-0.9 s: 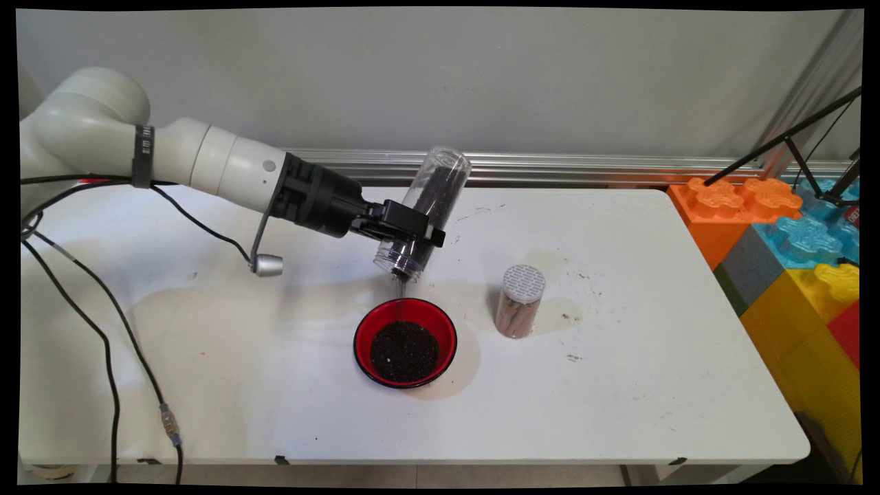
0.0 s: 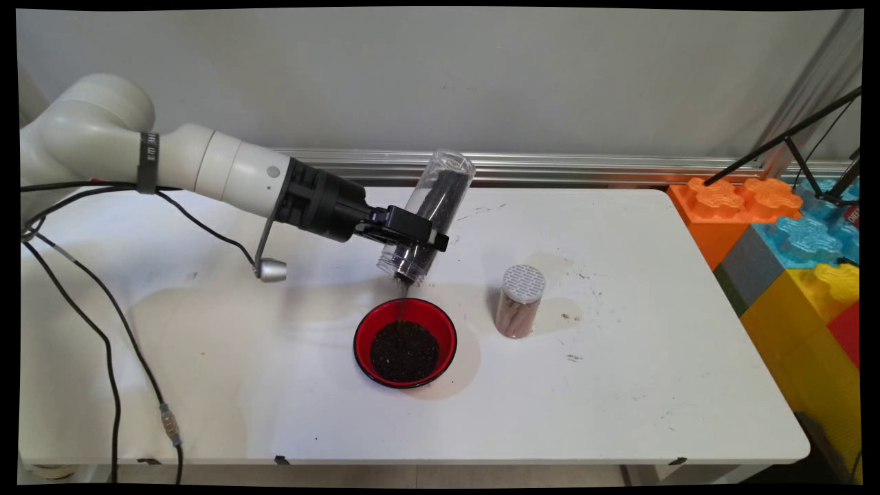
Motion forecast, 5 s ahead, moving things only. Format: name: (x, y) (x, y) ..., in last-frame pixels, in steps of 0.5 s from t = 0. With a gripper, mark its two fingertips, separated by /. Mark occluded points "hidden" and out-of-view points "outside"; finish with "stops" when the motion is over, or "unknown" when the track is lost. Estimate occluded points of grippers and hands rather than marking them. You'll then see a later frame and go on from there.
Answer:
clear plastic bottle with dark grains: (428, 219) (429, 220) (426, 217) (423, 213) (417, 212) (411, 219) (410, 232) (410, 238) (417, 231) (428, 219) (437, 209)
black two-finger robot gripper: (444, 242)/(432, 249) (445, 244)/(433, 250) (444, 239)/(429, 250) (443, 231)/(425, 249) (439, 226)/(415, 252) (433, 230)/(408, 259) (435, 237)/(407, 268) (436, 236)/(409, 272) (444, 222)/(419, 260) (453, 205)/(435, 242) (458, 193)/(447, 229)

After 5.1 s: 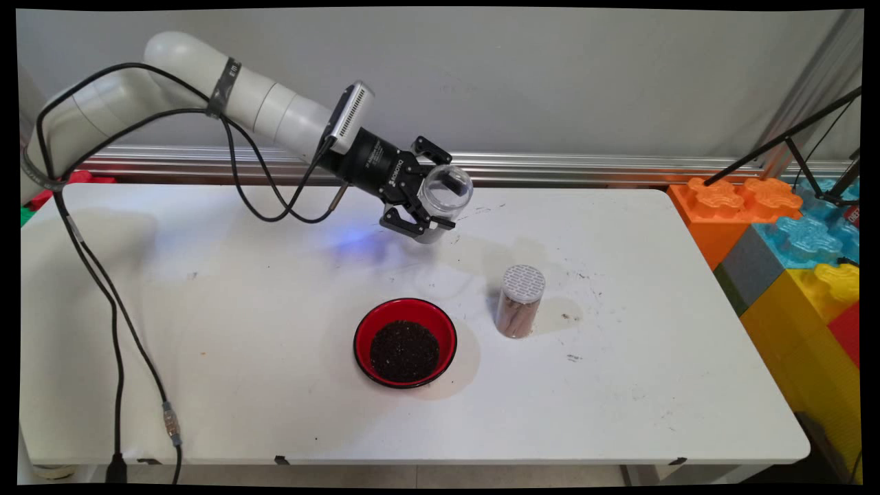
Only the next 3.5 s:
clear plastic bottle with dark grains: (439, 206) (442, 205) (447, 209) (451, 214) (454, 219) (456, 226) (458, 233) (458, 238)
black two-finger robot gripper: (459, 190)/(450, 226) (462, 186)/(456, 220) (465, 188)/(462, 220) (468, 191)/(467, 221) (471, 194)/(472, 223) (473, 201)/(474, 230) (474, 208)/(476, 236) (474, 213)/(476, 241)

